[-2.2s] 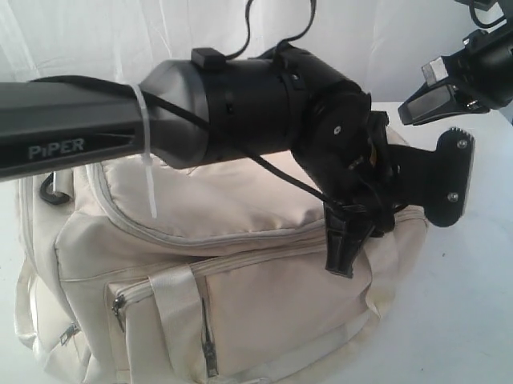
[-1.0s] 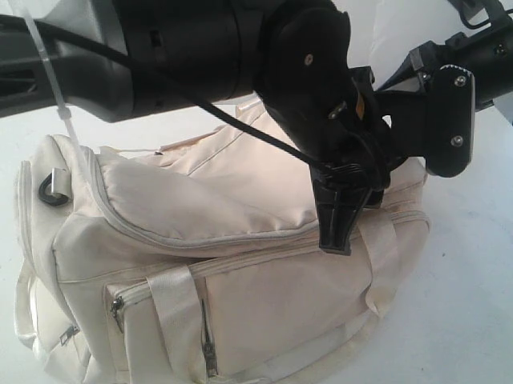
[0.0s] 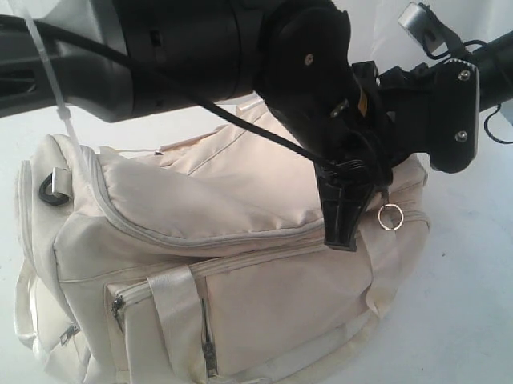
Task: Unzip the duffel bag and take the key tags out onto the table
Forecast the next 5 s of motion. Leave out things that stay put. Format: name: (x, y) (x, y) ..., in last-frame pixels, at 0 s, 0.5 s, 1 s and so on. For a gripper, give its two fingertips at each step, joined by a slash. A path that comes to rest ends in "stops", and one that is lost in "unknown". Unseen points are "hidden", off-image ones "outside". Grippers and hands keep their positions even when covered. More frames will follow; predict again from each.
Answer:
robot's left gripper: (468, 111)/(469, 117) (470, 136)/(483, 199) (511, 120)/(495, 191) outside/(499, 184) (494, 126)/(479, 192) (469, 149)/(458, 194) (481, 134)/(469, 182) (493, 81)/(488, 138) (490, 91)/(486, 148) (489, 100)/(487, 157) (459, 150)/(456, 204)
robot's right gripper: (340, 136)/(359, 146) (338, 137)/(357, 147) (341, 136)/(360, 145) (388, 111)/(408, 124) (397, 109)/(417, 123) (397, 109)/(417, 123) (397, 109)/(417, 123) (376, 110)/(399, 126) (332, 131)/(353, 145) (330, 152)/(331, 153) (348, 141)/(349, 142)

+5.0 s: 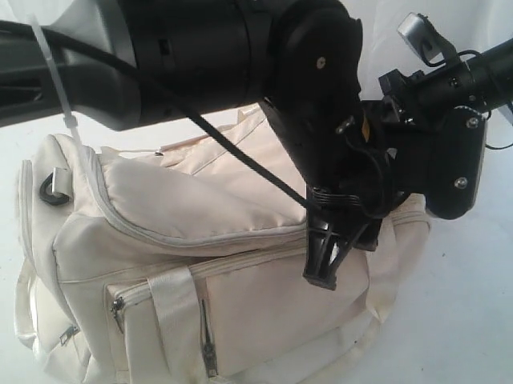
robot's left gripper: (464, 145)/(461, 199) (406, 200)/(400, 251) (365, 195)/(365, 246) (326, 194)/(330, 245) (237, 197)/(242, 250) (137, 192)/(145, 247) (75, 184)/(83, 238) (91, 191)/(99, 244) (86, 183)/(103, 255) (48, 167)/(82, 244) (3, 251)/(28, 310)
robot's right gripper: (347, 142)/(348, 142) (351, 140)/(352, 141) (351, 140)/(352, 141) (350, 138)/(351, 138) (350, 137)/(351, 138) (350, 137)/(351, 137) (350, 138)/(351, 138) (343, 128)/(355, 137) (350, 86)/(372, 102) (358, 14)/(381, 31) (222, 107)/(241, 76)

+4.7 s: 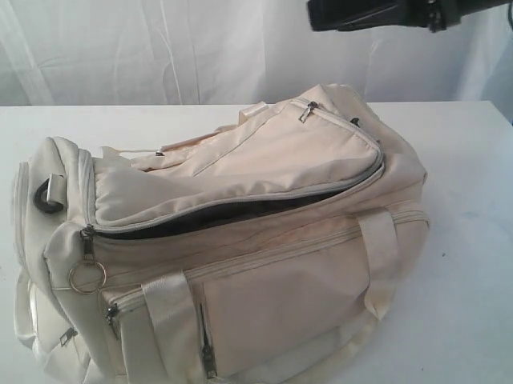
robot's left gripper: outside (53, 249)/(96, 309) (82, 236)/(129, 289) (110, 231)/(143, 266) (119, 232)/(133, 247) (78, 214)/(83, 219) (72, 213)/(78, 218) (64, 211)/(70, 216) (21, 151)/(28, 155) (61, 146)/(68, 151) (74, 93)/(81, 97)
robot's right gripper: (303, 14)/(327, 16) (214, 182)/(230, 139) (215, 186)/(233, 144) (215, 186)/(233, 144) (215, 186)/(233, 144) (205, 209)/(224, 155) (154, 263)/(169, 193) (144, 248)/(145, 244) (147, 252)/(147, 249) (149, 256)/(149, 253) (150, 257)/(150, 254)

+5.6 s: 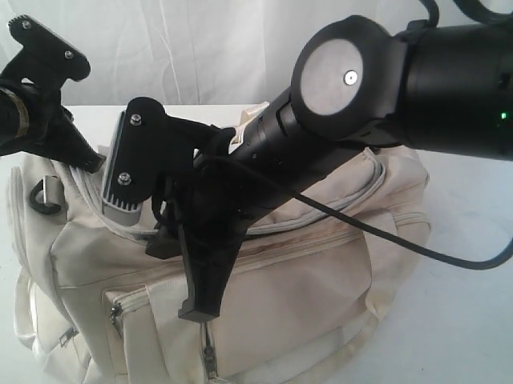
cream duffel bag: (220, 238) (220, 238) (220, 238) (220, 238) (220, 238) (220, 238) (220, 237) (220, 233) (219, 224) (219, 226) (220, 233)
robot's left gripper: (110, 90)/(115, 93) (22, 34)/(101, 78) (63, 85)/(99, 135) (255, 104)/(270, 209) (312, 147)/(323, 232) (300, 162)/(304, 188) (299, 162)/(300, 171) (254, 44)/(256, 52) (172, 27)/(175, 33) (148, 23)/(174, 73) outside
robot's right gripper: (152, 261)/(153, 258) (158, 288)/(162, 263) (188, 221)/(206, 158) outside outside outside outside outside outside outside outside

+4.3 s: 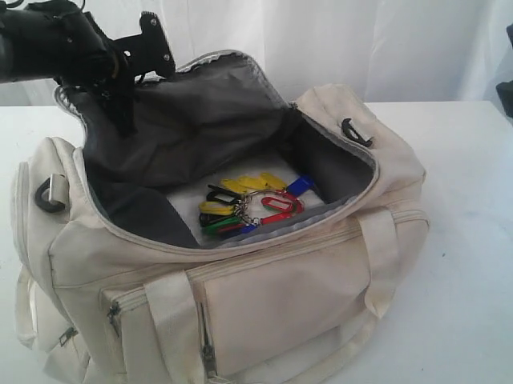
cream duffel bag: (219, 223) (220, 230) (220, 235) stops
ring of colourful key tags: (252, 206) (252, 206) (252, 206) (252, 206) (252, 206) (252, 206) (252, 205) (250, 205) (250, 205) (252, 204) (258, 194)
robot's left gripper: (166, 34)/(170, 42) outside/(120, 51) outside outside outside outside outside stops
robot's right gripper: outside outside outside (443, 43)/(444, 42) (315, 82)/(315, 82) (253, 179)/(262, 173) (234, 211)/(264, 190) (246, 173)/(246, 173) (235, 143)/(251, 134) (214, 230)/(267, 201) (241, 219)/(248, 216)

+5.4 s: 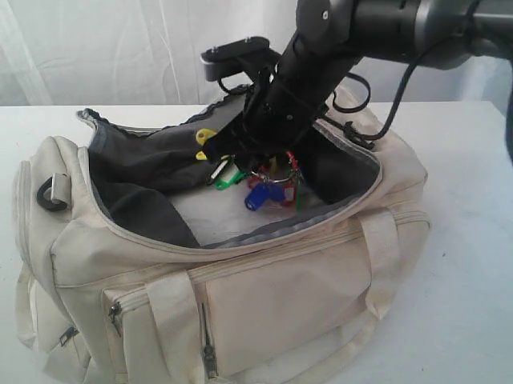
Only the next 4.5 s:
ring of colourful key tags: (252, 169) (250, 123) (320, 135) (448, 166) (463, 276) (428, 323) (449, 348) (432, 340) (423, 341) (423, 341)
robot's right gripper: (238, 175)/(245, 171) (244, 108)/(252, 104) (354, 66)/(356, 65) outside outside (459, 290)/(461, 290) (440, 322)/(442, 322) (411, 308)/(423, 308) (402, 300)/(445, 294) (448, 213)/(448, 213)

